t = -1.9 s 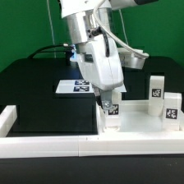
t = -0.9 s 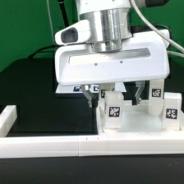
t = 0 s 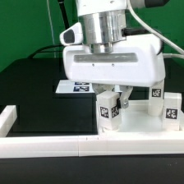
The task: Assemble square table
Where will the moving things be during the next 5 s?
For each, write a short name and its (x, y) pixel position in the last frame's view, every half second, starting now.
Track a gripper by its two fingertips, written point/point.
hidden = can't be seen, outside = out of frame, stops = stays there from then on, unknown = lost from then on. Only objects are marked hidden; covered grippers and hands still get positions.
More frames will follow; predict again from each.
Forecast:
white table leg: (109, 111) (110, 112) (112, 112) (110, 112) (108, 112) (109, 112) (110, 112) (111, 113) (112, 113) (113, 113) (113, 113)
gripper: (107, 106)/(119, 107) (114, 106)/(118, 110) (102, 106)/(129, 108) (90, 110)/(124, 106) (97, 109)/(117, 108) (102, 108)/(113, 110) (107, 107)/(109, 112) (96, 109)/(120, 112) (99, 111)/(134, 108) (103, 109)/(125, 109) (106, 108)/(120, 110)

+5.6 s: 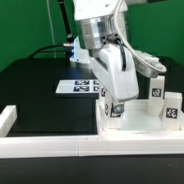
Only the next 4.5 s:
white table leg: (114, 112) (112, 113) (112, 113) (111, 113) (108, 113) (111, 113) (112, 114) (110, 114) stops
gripper: (113, 106)/(117, 111) (100, 107)/(125, 112) (94, 109)/(129, 108) (94, 111)/(120, 109) (100, 110)/(114, 111) (107, 107)/(113, 112) (110, 107)/(112, 114) (111, 106)/(106, 113) (116, 101)/(106, 112) (122, 60)/(110, 70)

